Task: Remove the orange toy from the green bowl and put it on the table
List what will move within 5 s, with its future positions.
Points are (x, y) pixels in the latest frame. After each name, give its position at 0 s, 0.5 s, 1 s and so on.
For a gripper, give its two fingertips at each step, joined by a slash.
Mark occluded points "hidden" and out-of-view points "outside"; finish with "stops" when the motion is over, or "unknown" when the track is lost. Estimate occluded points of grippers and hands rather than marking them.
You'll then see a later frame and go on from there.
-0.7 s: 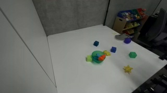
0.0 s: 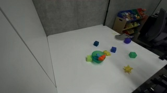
gripper: outside (161, 22)/(153, 22) (143, 26)/(135, 28) (128, 33)/(121, 35) (117, 39)/(111, 41) (110, 43)/(104, 46) (108, 48)/(102, 52) (107, 53)/(101, 56) (106, 55)/(100, 58) stops

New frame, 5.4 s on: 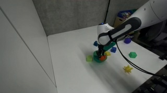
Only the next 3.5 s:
orange toy: (103, 58) (104, 57) (104, 53) (108, 47) (114, 47) (113, 57) (112, 57) (112, 57)
gripper: (103, 55)/(100, 57) (102, 56)/(101, 57) (101, 52)/(100, 52) (105, 45)/(104, 46) (114, 42)/(113, 42) (120, 38)/(114, 40) (126, 31)/(119, 33) (130, 29)/(122, 31)

